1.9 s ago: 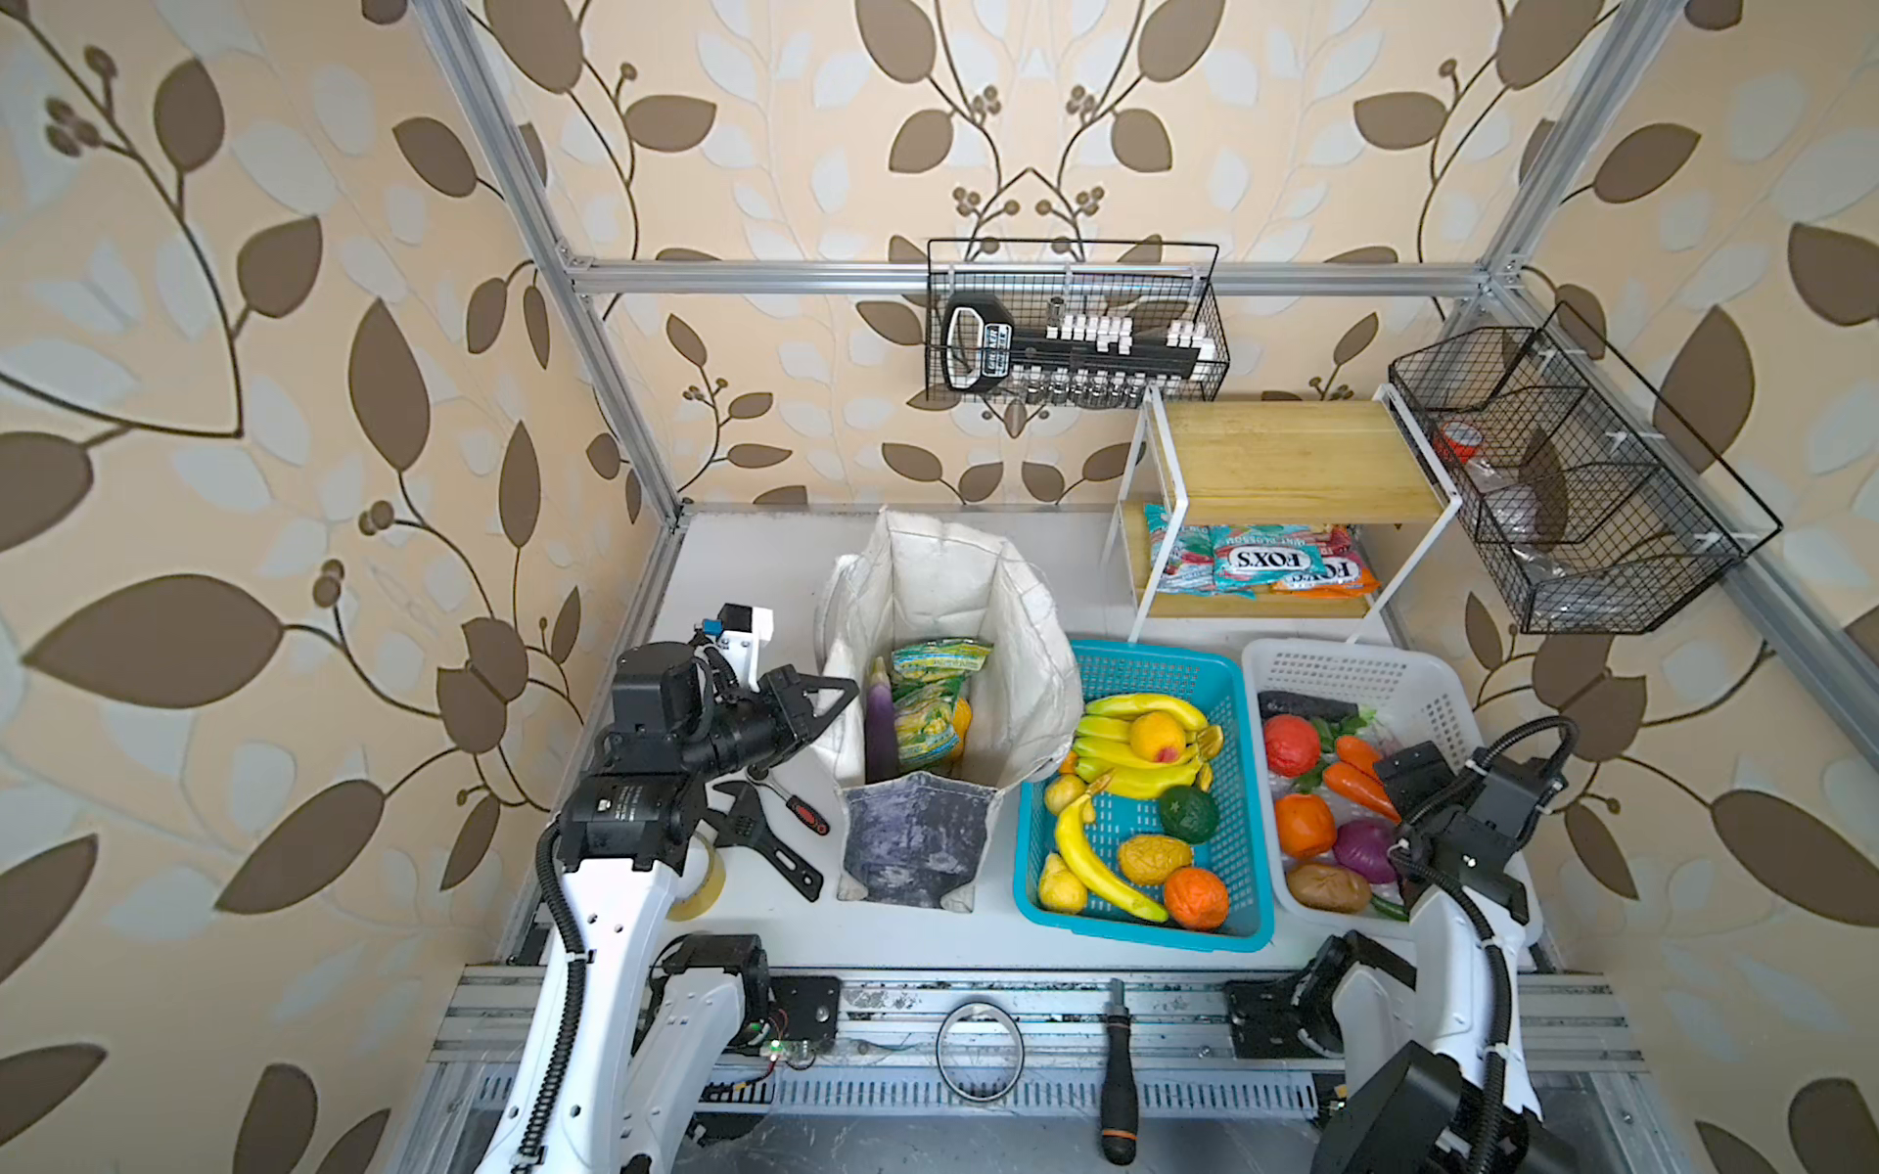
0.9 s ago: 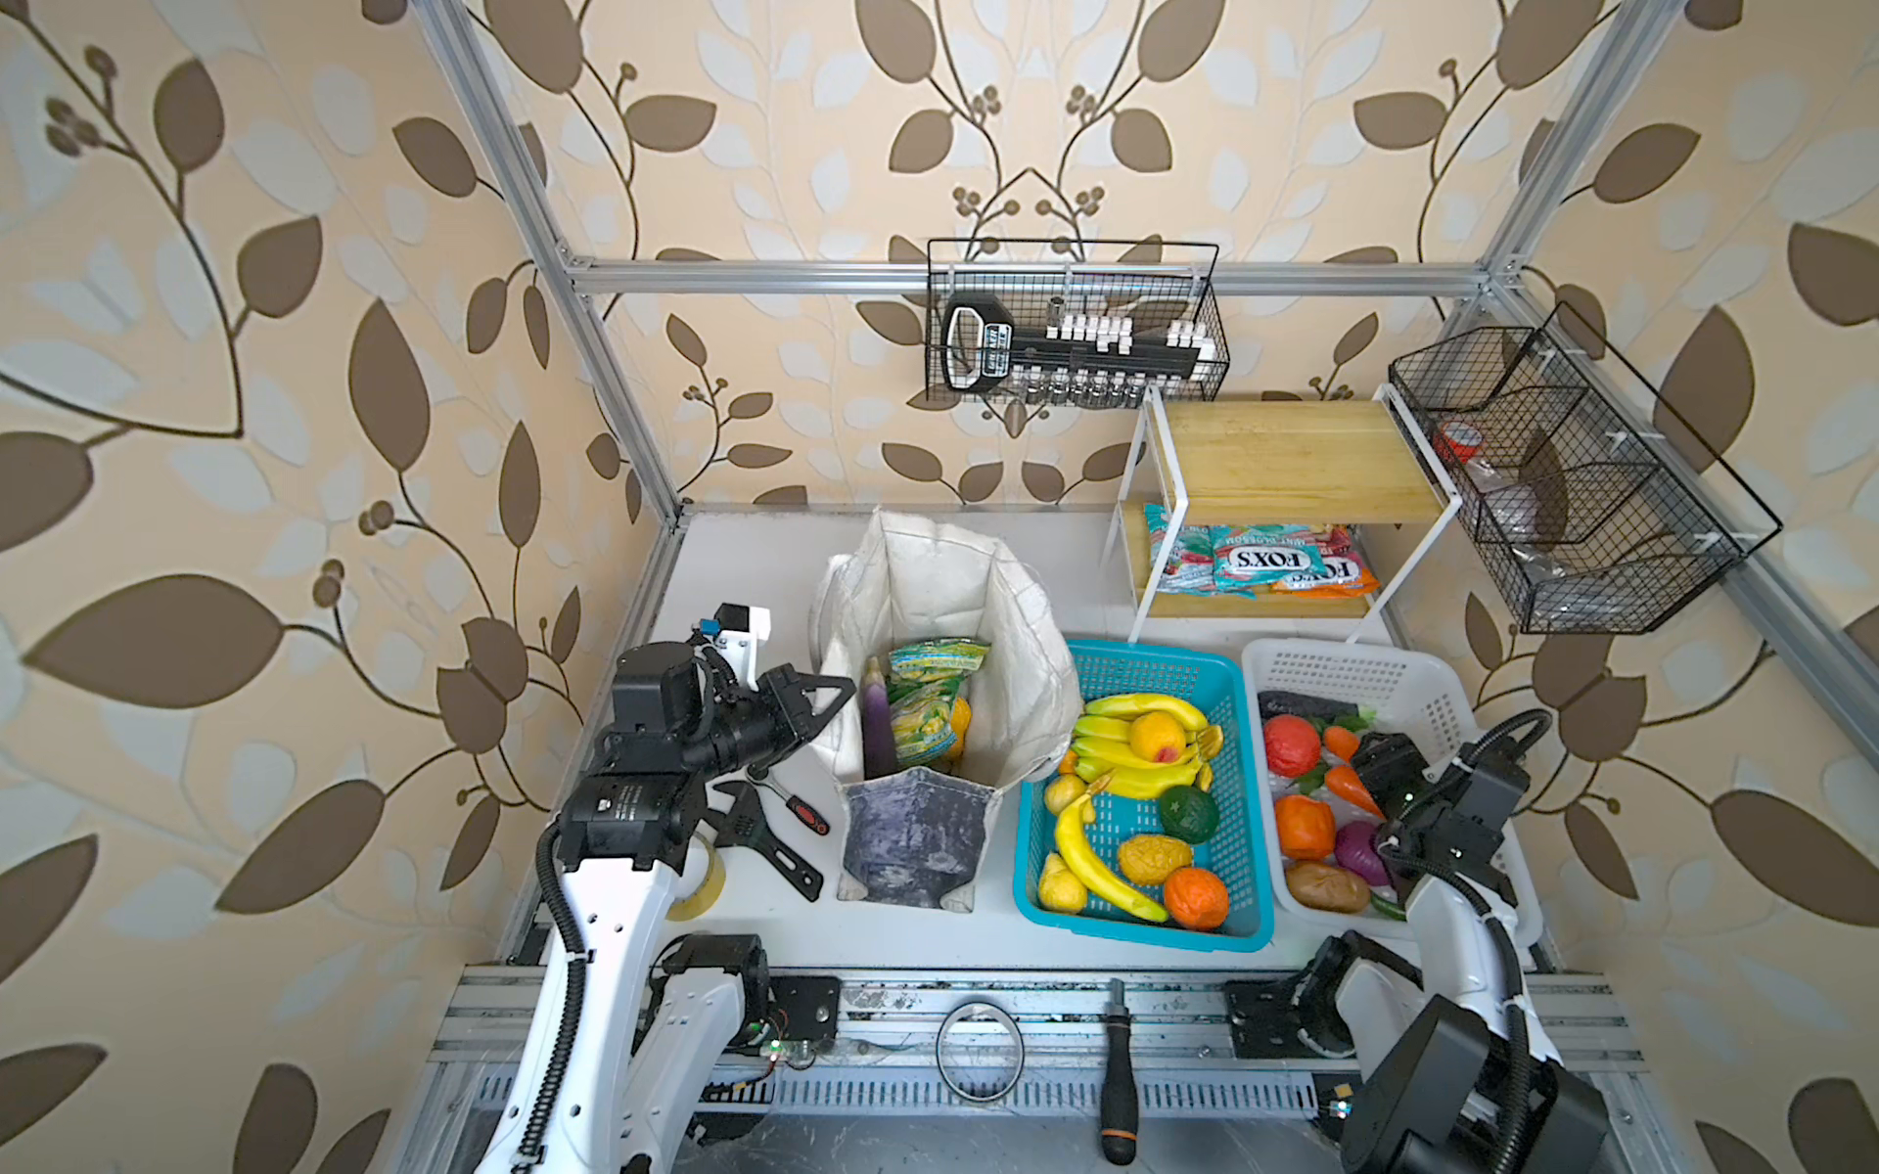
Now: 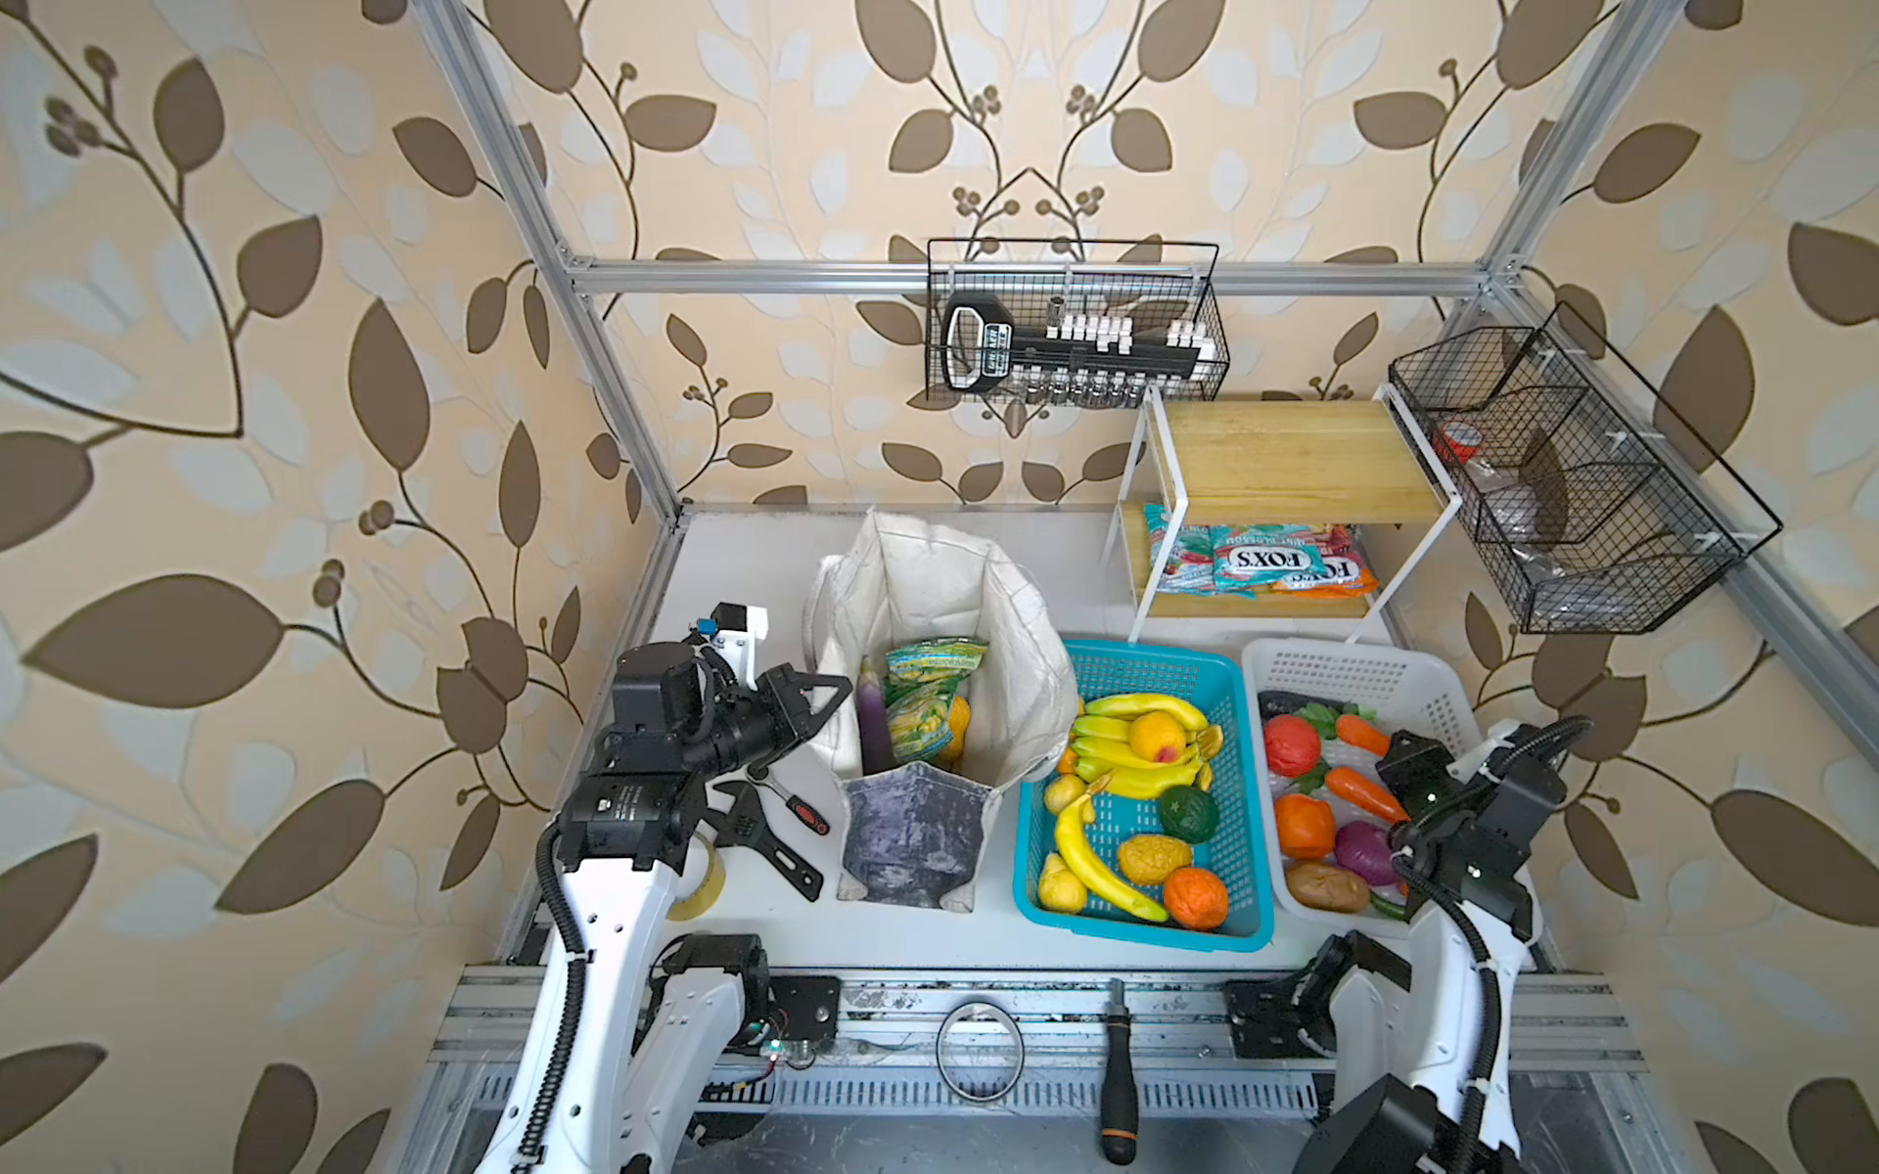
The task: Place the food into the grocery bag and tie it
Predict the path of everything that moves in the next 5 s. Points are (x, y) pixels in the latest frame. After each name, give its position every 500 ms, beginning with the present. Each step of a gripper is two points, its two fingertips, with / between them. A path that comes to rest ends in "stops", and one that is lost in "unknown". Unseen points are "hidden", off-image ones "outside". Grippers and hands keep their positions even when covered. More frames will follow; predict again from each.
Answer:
orange carrot with green leaves: (1359, 731) (1359, 722) (1359, 695) (1340, 672) (1275, 659) (1129, 634) (984, 632) (925, 690) (910, 697) (910, 685) (916, 675)
robot's right gripper: (1399, 735)/(1408, 748) (1409, 729)/(1418, 742) (1414, 713)/(1421, 724) (1395, 682)/(1398, 690) (1334, 665)/(1335, 670) (1172, 650)/(1176, 653) (1014, 596)/(1023, 595) (928, 649)/(937, 646) (914, 645)/(947, 636) (887, 622)/(957, 608) (990, 599)/(1054, 592)

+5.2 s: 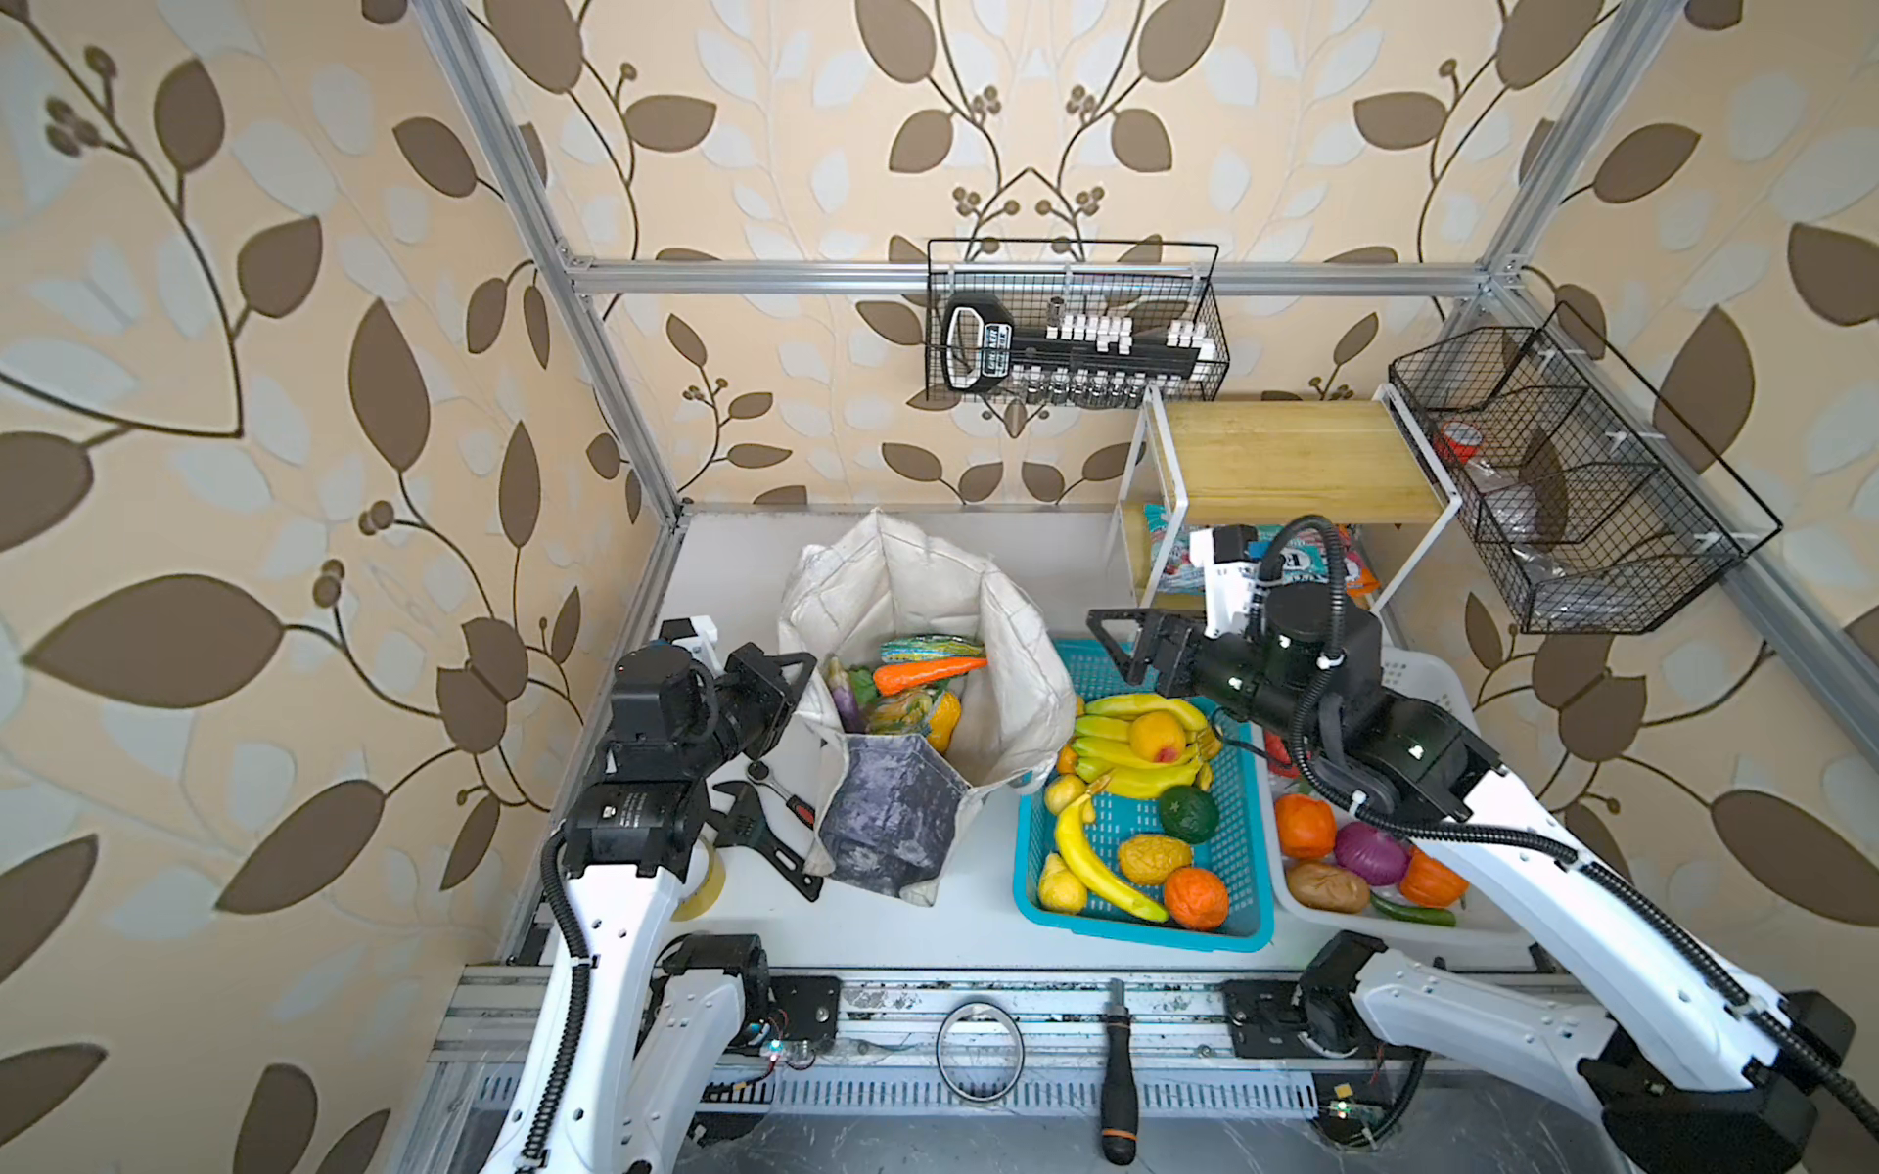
robot's left gripper: (813, 657)/(813, 657) (763, 689)/(763, 688) (748, 700)/(748, 699) (756, 693)/(757, 692) (781, 680)/(782, 680) (781, 682)/(781, 681) (782, 683)/(782, 682) (782, 682)/(783, 682) (826, 667)/(826, 666) (792, 707)/(829, 665) (708, 697)/(760, 643)
robot's right gripper: (1089, 618)/(1139, 620) (1041, 693)/(1076, 695) (1060, 663)/(1090, 664) (1046, 700)/(1069, 701) (967, 687)/(992, 683) (971, 699)/(1005, 693) (972, 700)/(993, 696) (1004, 684)/(1007, 684) (1078, 620)/(1080, 620) (1080, 589)/(1082, 589) (1087, 598)/(1090, 598)

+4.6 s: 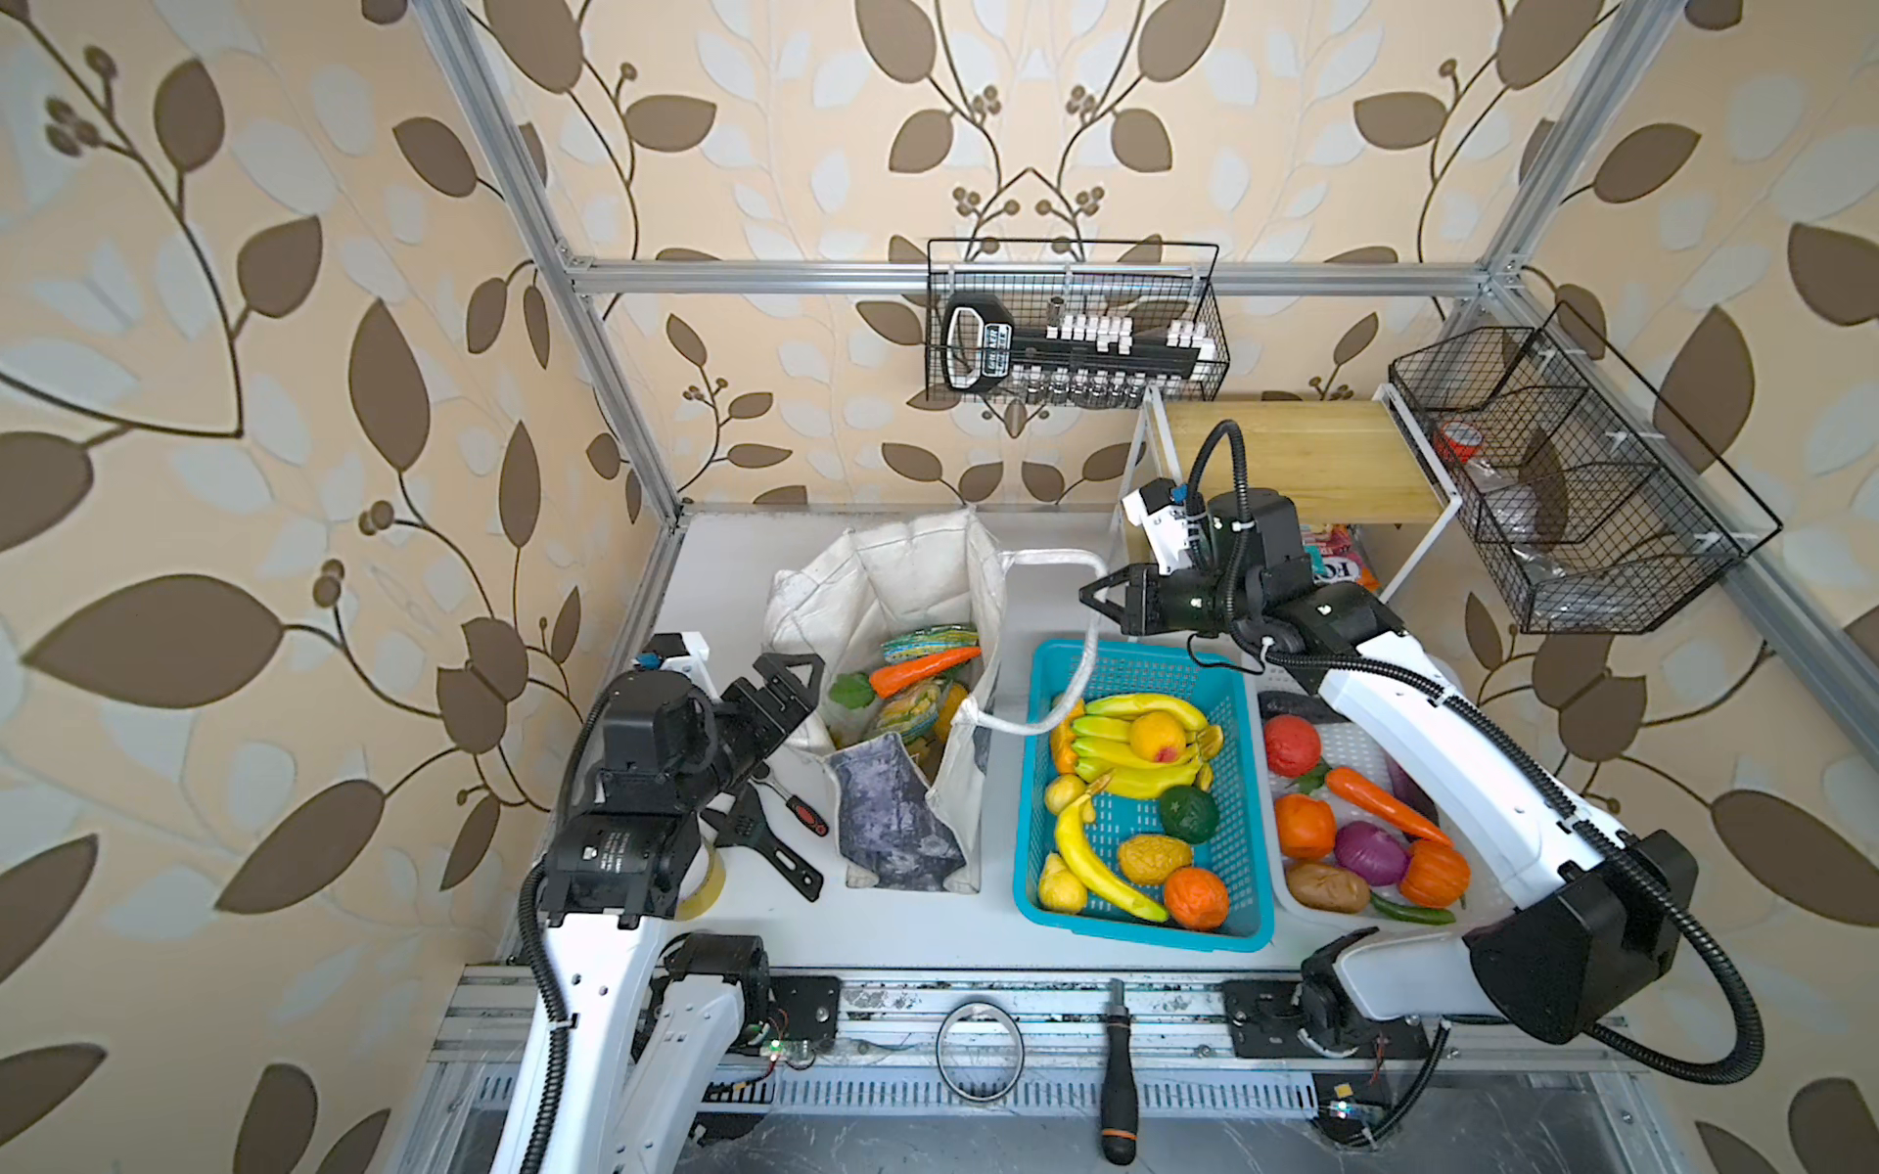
white canvas grocery bag: (896, 690) (896, 690) (896, 690) (896, 690) (900, 691) (910, 696) (910, 712) (908, 725) stops
robot's left gripper: (774, 707)/(820, 660) (710, 709)/(759, 651) (717, 753)/(715, 691) (781, 773)/(775, 707) (803, 726)/(803, 715) (693, 618)/(694, 616) (744, 580)/(745, 578) (790, 603)/(791, 601) stops
robot's right gripper: (1083, 594)/(1086, 594) (1087, 598)/(1090, 598) (1086, 607)/(1088, 607) (1085, 608)/(1087, 608) (1084, 612)/(1087, 611) (1086, 595)/(1089, 595) (1028, 575)/(1031, 575) (1003, 652)/(1022, 650) (1020, 699)/(1053, 689) (1012, 713)/(1042, 698) (1039, 728)/(1040, 727)

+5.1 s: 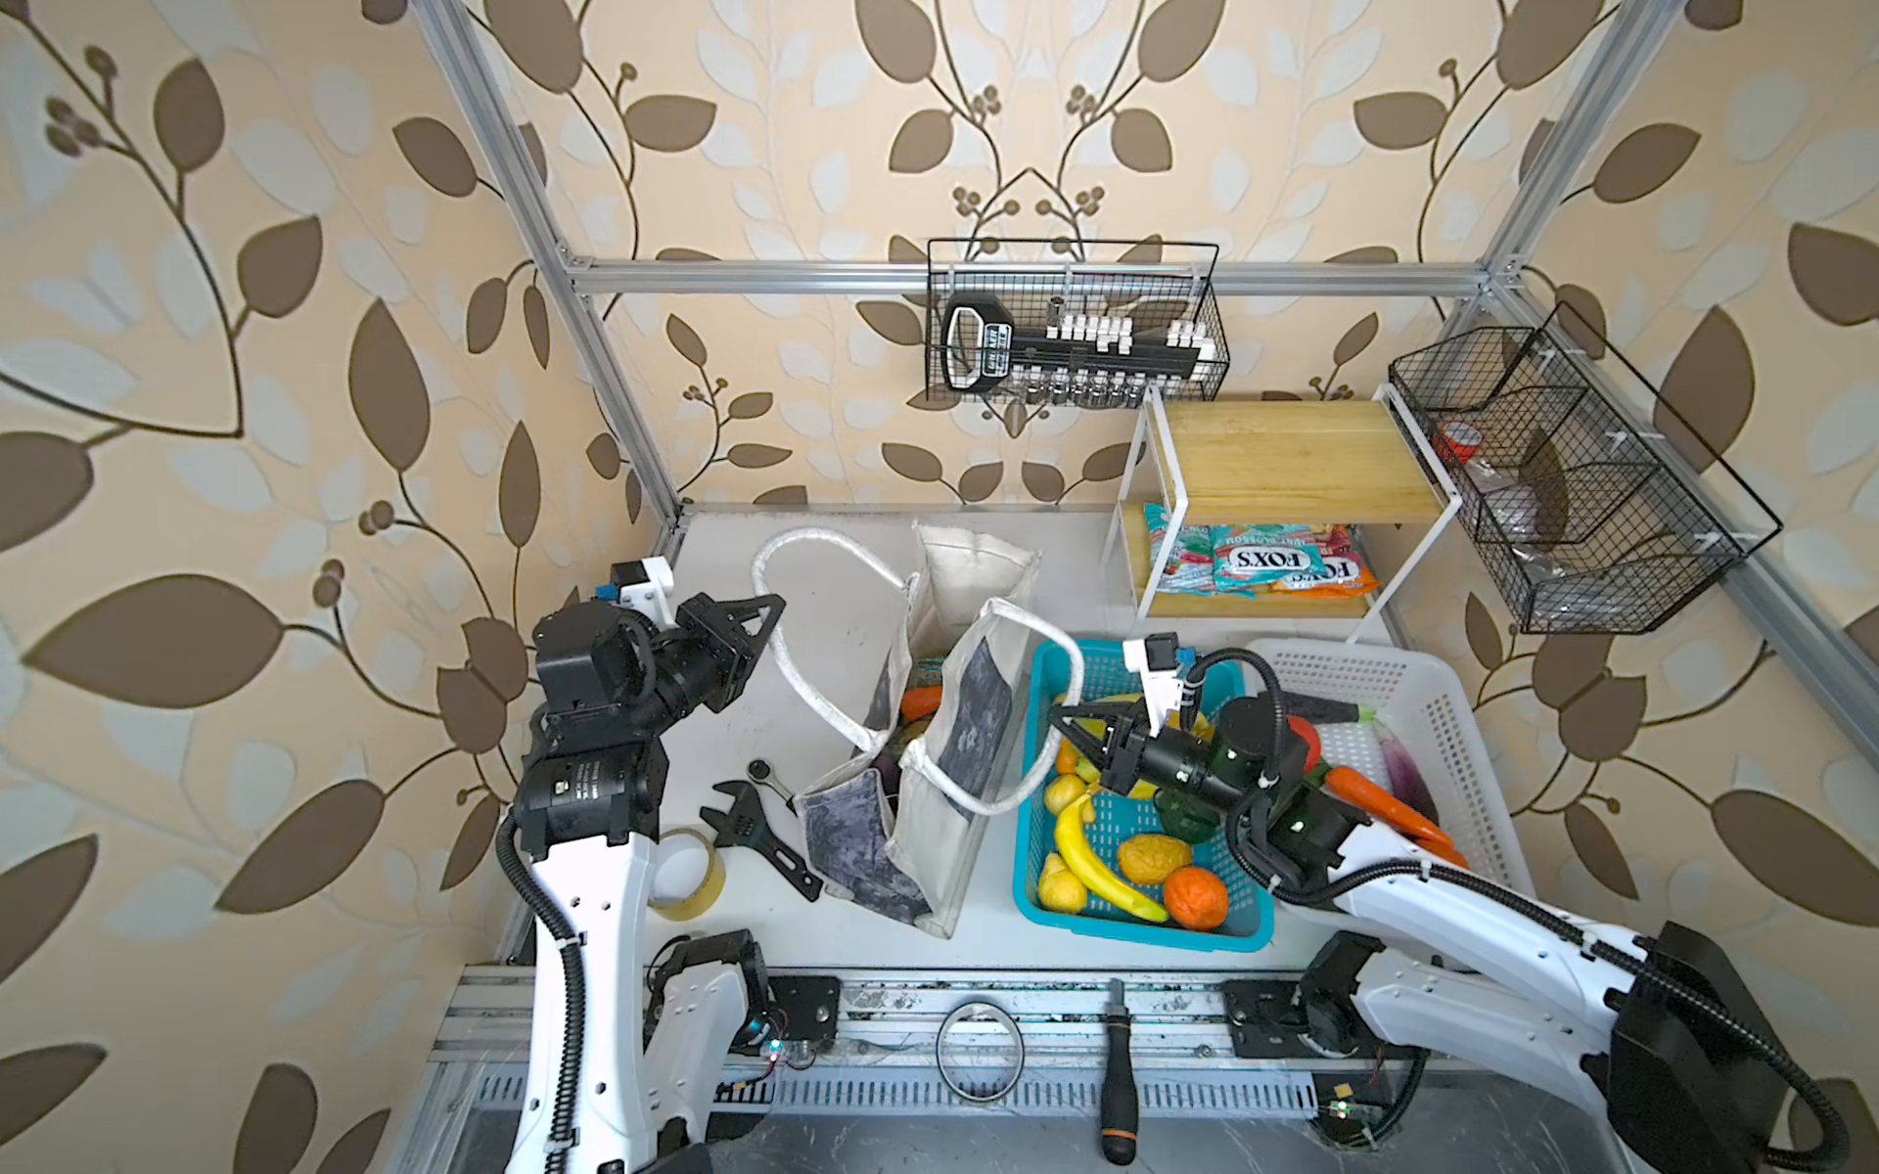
robot's left gripper: (780, 603)/(781, 601) (895, 583)/(897, 582) (959, 602)/(977, 601) (916, 605)/(962, 602) (933, 602)/(975, 595) (950, 596)/(976, 591) (980, 598)/(983, 598) (965, 601)/(967, 600) (964, 580)/(967, 579) stops
robot's right gripper: (1051, 712)/(1053, 712) (1009, 598)/(1010, 597) (910, 632)/(911, 631) (924, 638)/(925, 638) (928, 650)/(929, 649) (932, 656)/(933, 655) (937, 662)/(938, 660) (977, 661)/(985, 652) (982, 651)/(988, 632) (983, 651)/(987, 644) (928, 708)/(934, 688)

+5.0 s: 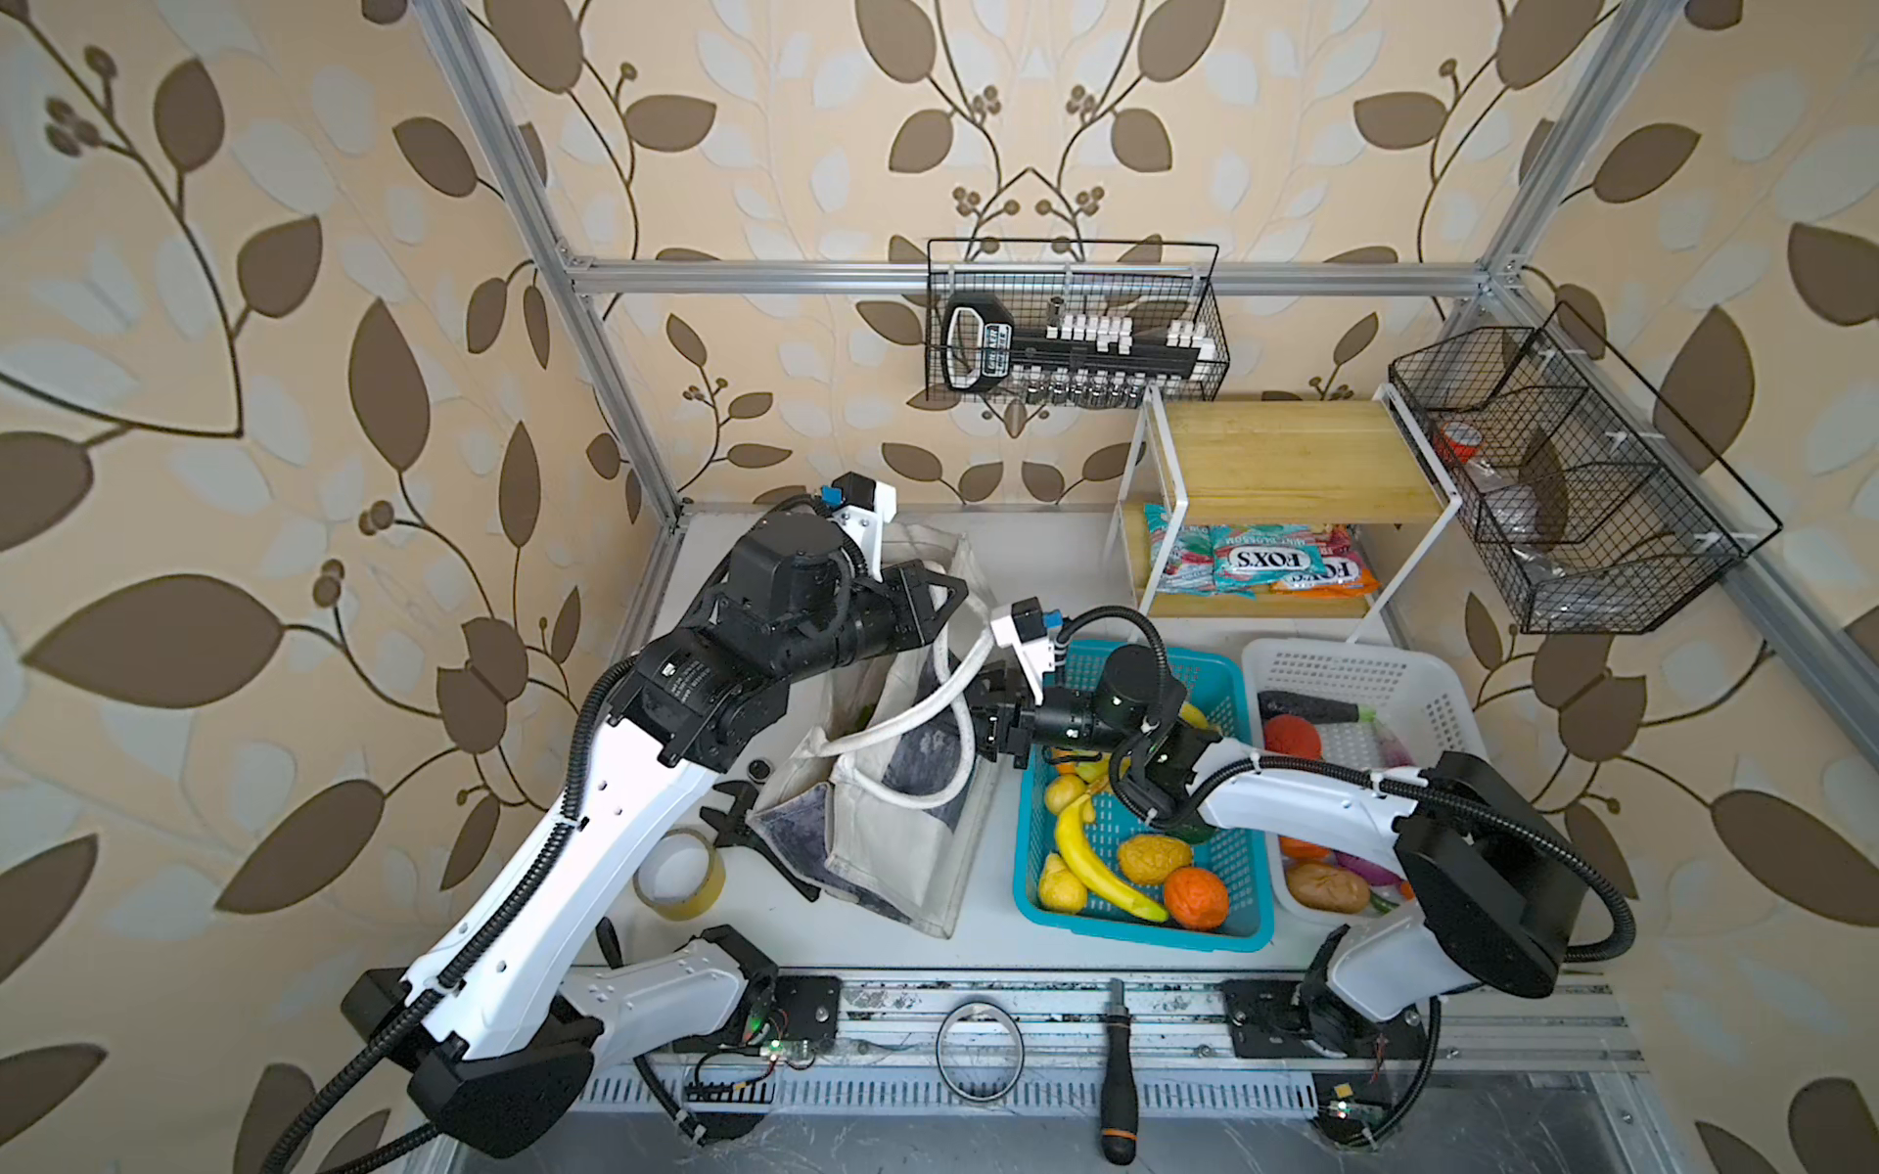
white canvas grocery bag: (890, 731) (885, 731) (882, 731) (879, 731) (878, 731) (877, 731) (885, 726) (904, 697) stops
robot's left gripper: (964, 585)/(966, 584) (967, 580)/(969, 579) (956, 579)/(958, 578) (945, 583)/(947, 582) (938, 582)/(940, 581) (935, 585)/(937, 584) (880, 570)/(882, 569) (780, 547)/(782, 545) (754, 575)/(755, 573) (753, 583)/(754, 580) (777, 584)/(779, 582)
robot's right gripper: (925, 713)/(930, 691) (906, 740)/(912, 686) (871, 709)/(884, 662) (875, 691)/(886, 651) (861, 670)/(862, 666) (867, 673)/(868, 670) (890, 657)/(892, 654) (970, 617)/(973, 615) (1030, 637)/(1033, 635) stops

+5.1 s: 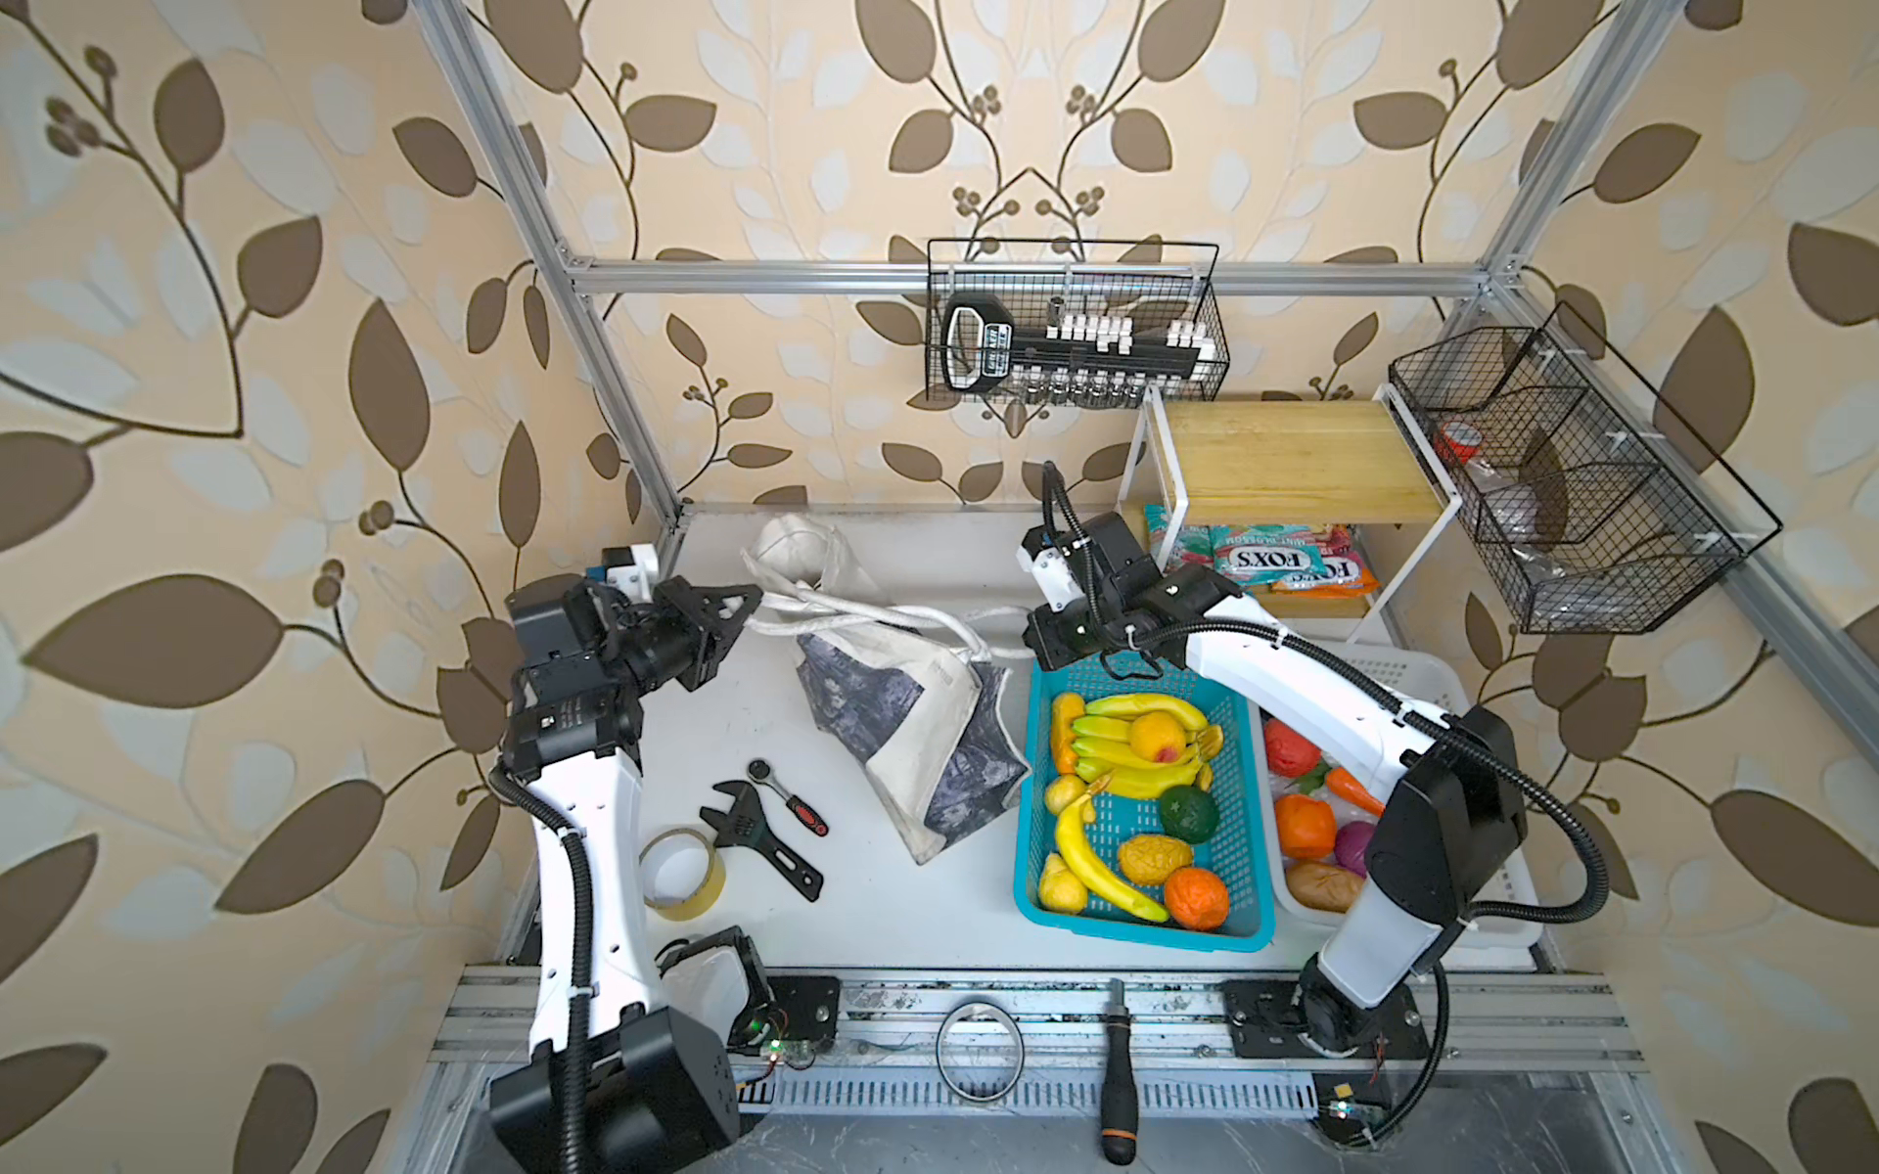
robot's left gripper: (746, 590)/(747, 588) (737, 593)/(737, 590) (763, 609)/(764, 607) (706, 618)/(728, 585) (688, 628)/(730, 573) (686, 659)/(742, 615) (707, 718)/(776, 688) (707, 721)/(775, 693) (715, 708)/(785, 688) (737, 706)/(804, 692) (755, 696)/(819, 688)
robot's right gripper: (1034, 640)/(1037, 639) (1045, 648)/(1049, 647) (1058, 629)/(1062, 628) (1060, 644)/(1091, 633) (1082, 627)/(1154, 605) (1183, 650)/(1260, 639) (1248, 678)/(1319, 701) (1256, 684)/(1332, 696) (1258, 684)/(1334, 699) (1251, 674)/(1326, 688) (1237, 665)/(1312, 673)

